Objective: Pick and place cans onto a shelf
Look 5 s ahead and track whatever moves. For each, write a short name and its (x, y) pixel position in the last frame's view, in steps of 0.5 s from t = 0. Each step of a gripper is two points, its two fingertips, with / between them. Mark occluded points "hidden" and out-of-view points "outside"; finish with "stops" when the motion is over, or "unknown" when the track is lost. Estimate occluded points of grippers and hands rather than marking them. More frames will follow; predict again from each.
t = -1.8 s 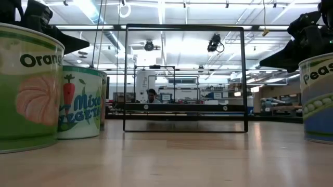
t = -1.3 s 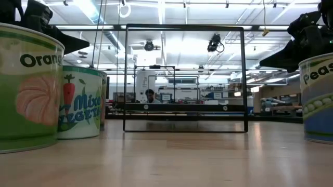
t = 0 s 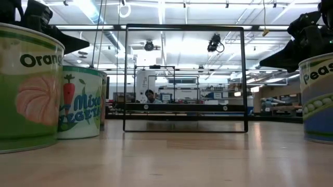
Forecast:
robot's left gripper: (89, 45)/(89, 45) (89, 39)/(89, 38) (85, 19)/(85, 17) (83, 17)/(83, 15) (83, 20)/(83, 17) (84, 25)/(82, 14) (84, 26)/(82, 12) stops
robot's right gripper: (260, 65)/(259, 66) (260, 65)/(259, 66) (256, 46)/(256, 47) (259, 35)/(259, 36) (260, 24)/(260, 25) (251, 14)/(252, 17) (289, 26)/(289, 29) outside/(326, 34) outside/(324, 48) outside outside

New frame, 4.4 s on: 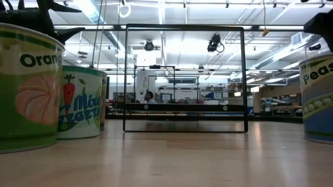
yellow carrots can: hidden hidden hidden hidden hidden (290, 60) (229, 66) (200, 78) (195, 86) (193, 92) (194, 92)
robot's left gripper: (85, 28)/(82, 12) (85, 27)/(82, 11) (85, 26)/(82, 10) (85, 26)/(82, 10) (85, 26)/(82, 10) (85, 26)/(82, 10) (87, 30)/(84, 14) (87, 41)/(90, 29) (95, 55)/(102, 46) (98, 58)/(105, 50) (99, 58)/(105, 49)
robot's right gripper: outside outside outside outside outside (286, 57)/(274, 64) (216, 65)/(217, 66) (199, 79)/(199, 79) (196, 89)/(194, 88) (192, 90)/(189, 89) (193, 84)/(191, 82)

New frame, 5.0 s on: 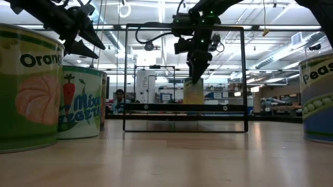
yellow carrots can: (194, 92) (192, 92) (192, 92) (192, 92) (192, 92) (193, 92) (193, 92) (191, 92) (185, 93) (189, 93) (190, 93)
robot's right gripper: (193, 84)/(191, 82) (187, 82)/(191, 83) (184, 82)/(196, 84) (179, 81)/(195, 84) (186, 78)/(190, 79) (190, 74)/(189, 74) (207, 80)/(208, 82) (198, 84)/(199, 87) (182, 75)/(179, 78) (173, 85)/(172, 82) (172, 81)/(173, 79)

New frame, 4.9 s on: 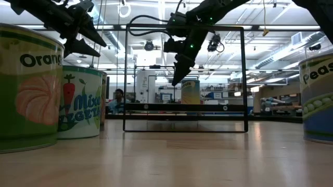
robot's left gripper: (100, 56)/(106, 46) (100, 56)/(106, 46) (100, 56)/(106, 47) (100, 56)/(106, 47) (125, 68)/(131, 60) (157, 77)/(163, 72) (172, 92)/(178, 90) (175, 91)/(181, 89) (174, 93)/(180, 90) (176, 94)/(181, 91) (178, 91)/(183, 91)
robot's right gripper: (173, 85)/(174, 82) (180, 66)/(182, 67) (201, 71)/(200, 74) (206, 81)/(206, 81) (202, 83)/(204, 83) (202, 82)/(205, 84) (201, 81)/(202, 83) (198, 79)/(199, 82) (200, 80)/(200, 83) (200, 80)/(201, 83) (196, 80)/(198, 80)

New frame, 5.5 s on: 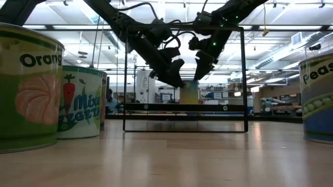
purple and yellow peaches can: (86, 101) (86, 101) (86, 101) (86, 101) (86, 101) (86, 101) (86, 101) (90, 101) (97, 101) (103, 100) (108, 96)
robot's left gripper: (179, 86)/(184, 86) (176, 85)/(181, 86) (173, 77)/(178, 77) (146, 78)/(148, 76) (108, 62)/(104, 56) (79, 32)/(70, 20) (75, 60)/(49, 43) (85, 87)/(61, 79) (101, 100)/(81, 96) (110, 96)/(95, 90) (106, 94)/(94, 89)
robot's right gripper: (195, 80)/(198, 79) (193, 79)/(198, 78) (206, 77)/(209, 75) (205, 58)/(210, 61) (205, 47)/(211, 55) (213, 34)/(220, 47) (220, 25)/(226, 36) (223, 20)/(228, 32) stops

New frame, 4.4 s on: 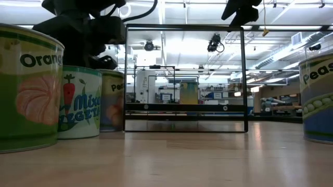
purple and yellow peaches can: (103, 101) (104, 99) (126, 82) (152, 74) (167, 82) (162, 87) (160, 91) (160, 93) (161, 93) (163, 93) (164, 94)
robot's left gripper: (108, 97)/(91, 92) (106, 95)/(94, 90) (119, 83)/(115, 78) (150, 72)/(153, 68) (164, 83)/(167, 81) (160, 84)/(159, 83) (158, 91)/(157, 89) (158, 91)/(157, 90) (160, 90)/(158, 91) (161, 82)/(159, 85) (162, 79)/(161, 84)
robot's right gripper: (223, 20)/(228, 32) (223, 20)/(228, 32) (223, 20)/(228, 32) (223, 18)/(227, 31) (229, 13)/(231, 24) (219, 11)/(226, 22) (216, 12)/(224, 23) stops

